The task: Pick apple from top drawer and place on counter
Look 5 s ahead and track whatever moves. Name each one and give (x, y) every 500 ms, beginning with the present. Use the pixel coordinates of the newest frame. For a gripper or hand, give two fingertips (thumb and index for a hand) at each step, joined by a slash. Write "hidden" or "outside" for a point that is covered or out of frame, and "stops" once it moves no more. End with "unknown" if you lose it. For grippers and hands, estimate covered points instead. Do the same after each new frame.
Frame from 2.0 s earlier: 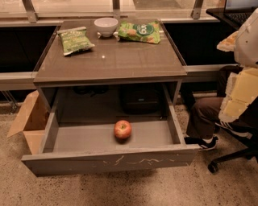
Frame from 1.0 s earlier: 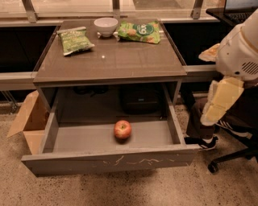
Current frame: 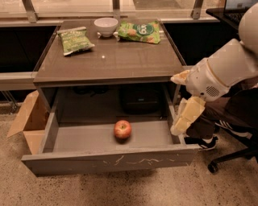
robot gripper: (174, 133)/(171, 79) (162, 140)/(158, 89) (152, 144)/(146, 98) (147, 142)/(142, 99) (141, 139)/(139, 100) (135, 137)/(133, 104) (129, 130)/(127, 114) (125, 136)/(123, 114) (127, 145)/(122, 109) (122, 143)/(119, 117) (119, 140)/(117, 123)

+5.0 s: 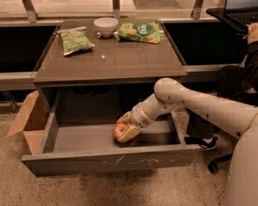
red apple: (122, 132) (129, 125) (141, 112) (141, 109) (140, 99) (144, 72) (145, 62) (144, 56) (146, 47) (146, 44) (144, 45)
robot gripper: (119, 140)/(117, 123) (126, 134)/(123, 115) (138, 121)/(135, 100) (138, 118)/(135, 97) (137, 109)/(135, 87) (141, 82)/(139, 60) (141, 72)/(140, 50) (139, 64)/(140, 45) (141, 53)/(144, 38) (139, 47)/(145, 36) (137, 48)/(143, 37)
human hand: (256, 29)/(256, 23) (256, 29)/(256, 23) (256, 29)/(256, 23) (256, 29)/(256, 23) (256, 29)/(256, 23) outside outside outside (256, 30)/(255, 23) (255, 34)/(249, 33) (232, 74)/(223, 74)

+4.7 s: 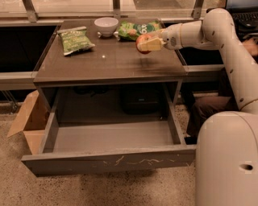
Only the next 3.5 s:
red apple: (145, 44) (143, 46) (141, 48) (140, 49) (138, 50) stops
robot gripper: (138, 47)/(144, 35) (136, 48)/(143, 38) (135, 50)/(142, 40) (134, 52)/(141, 40) (133, 53)/(141, 41) (135, 54)/(149, 36) (137, 54)/(151, 33) (138, 54)/(152, 31)
human hand: (253, 39)/(243, 43) (221, 91)/(212, 90) (209, 109)/(201, 105) (207, 108)/(201, 105) (205, 108)/(200, 105) stops

